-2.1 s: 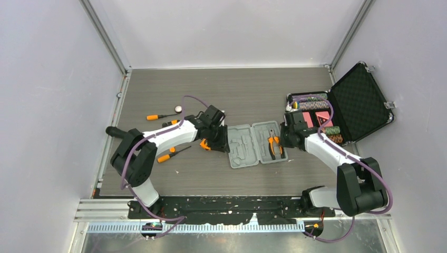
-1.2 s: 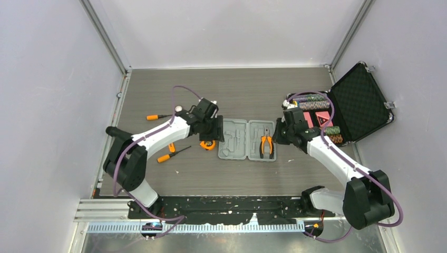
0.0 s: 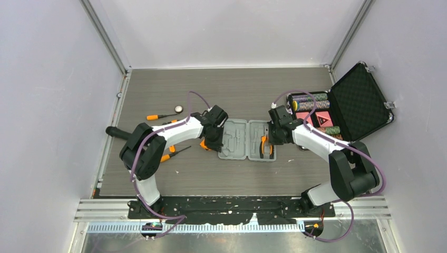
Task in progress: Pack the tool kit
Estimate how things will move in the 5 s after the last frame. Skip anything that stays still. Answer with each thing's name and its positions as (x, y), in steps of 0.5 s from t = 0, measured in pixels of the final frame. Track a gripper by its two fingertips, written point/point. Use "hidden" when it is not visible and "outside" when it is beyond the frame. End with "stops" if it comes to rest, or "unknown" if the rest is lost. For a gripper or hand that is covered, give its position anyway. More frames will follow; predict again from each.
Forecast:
robot's right gripper: (270, 144)/(271, 144) (267, 144)/(269, 144) (261, 151)/(262, 150) (261, 152)/(263, 152) (270, 142)/(271, 142) (273, 146)/(275, 146) (272, 147)/(273, 147) (269, 150)/(270, 150) (265, 154)/(266, 154) (268, 160)/(268, 160) (266, 150)/(269, 150)

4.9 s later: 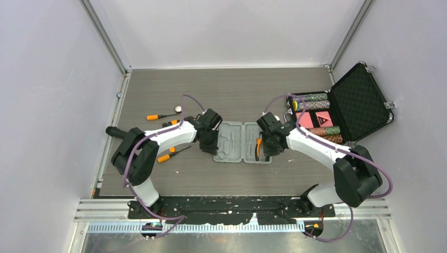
robot's left gripper: (215, 153)/(216, 153) (215, 153)/(216, 153) (215, 153)/(216, 153) (215, 153)/(216, 153) (219, 159)/(221, 159) (203, 149)/(220, 150) (187, 140)/(207, 138) (168, 147)/(187, 143) (165, 148)/(179, 143) (172, 141)/(176, 140) (166, 140)/(177, 134)
robot's right gripper: (267, 155)/(269, 155) (269, 143)/(271, 143) (268, 144)/(269, 144) (265, 145)/(266, 145) (268, 144)/(272, 144) (269, 126)/(286, 125) (270, 125)/(290, 124) stops

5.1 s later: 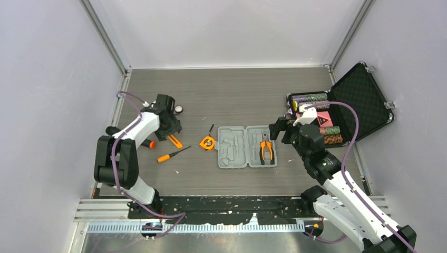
orange and black utility knife: (172, 138) (172, 138) (172, 138) (178, 140) (185, 141) (185, 141) (184, 143) (186, 137) hidden hidden hidden
robot's left gripper: (166, 138)/(177, 132) (169, 140)/(177, 132) (173, 146)/(181, 140) (187, 147)/(189, 145) (186, 157)/(196, 152) (179, 144)/(188, 138) (183, 144)/(186, 142) (184, 137)/(187, 136) (203, 126)/(205, 129) (219, 133)/(220, 137) (225, 133)/(226, 138)
robot's right gripper: (270, 125)/(290, 125) (271, 125)/(290, 124) (271, 125)/(291, 124) (271, 125)/(291, 124) (271, 125)/(291, 124) (271, 125)/(291, 124) (271, 125)/(291, 124) (266, 128)/(285, 125) (250, 130)/(266, 123) (234, 133)/(244, 126) (236, 141)/(237, 140)

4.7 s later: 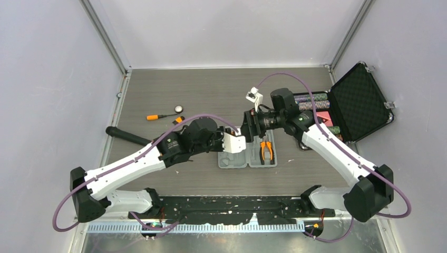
orange and black utility knife: hidden hidden hidden (240, 122) (238, 122) (238, 121) (238, 126) (239, 142) (240, 145) stops
robot's left gripper: (224, 133)/(224, 137) (222, 122)/(225, 137) (210, 116)/(232, 124) (228, 130)/(244, 124) (238, 129)/(248, 121) (241, 126)/(243, 125) (237, 128)/(240, 128) (240, 141)/(243, 140) (240, 144)/(243, 144) (240, 145)/(245, 145) (240, 148)/(246, 147)
robot's right gripper: (233, 141)/(239, 136) (235, 140)/(237, 139) (240, 136)/(242, 136) (242, 131)/(244, 130) (240, 136)/(242, 134) (241, 135)/(246, 133) (258, 128)/(274, 127) (267, 128)/(286, 131) stops

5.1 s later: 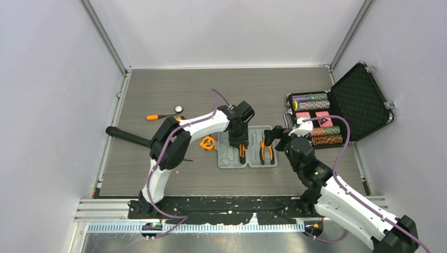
robot's left gripper: (240, 148)/(246, 147) (237, 149)/(243, 149) (233, 149)/(239, 148) (221, 149)/(226, 149) (208, 151)/(213, 149) (208, 151)/(213, 150) (209, 150)/(213, 149) (210, 154)/(214, 152) (212, 154)/(216, 153) stops
robot's right gripper: (266, 131)/(285, 133) (265, 131)/(284, 133) (256, 133)/(274, 132) (241, 146)/(254, 144) (241, 149)/(250, 148) (243, 148)/(248, 148) (240, 136)/(244, 135) (241, 144)/(243, 144) stops

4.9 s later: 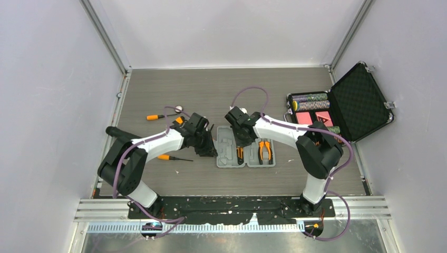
robot's right gripper: (242, 146)/(242, 146) (241, 146)/(241, 146) (236, 140)/(241, 139) (237, 145)/(241, 144) (240, 145)/(242, 145) (242, 147)/(243, 146) (239, 144)/(242, 143) (237, 141)/(241, 139) (238, 142)/(241, 141) (238, 142)/(240, 142) (229, 138)/(238, 134)

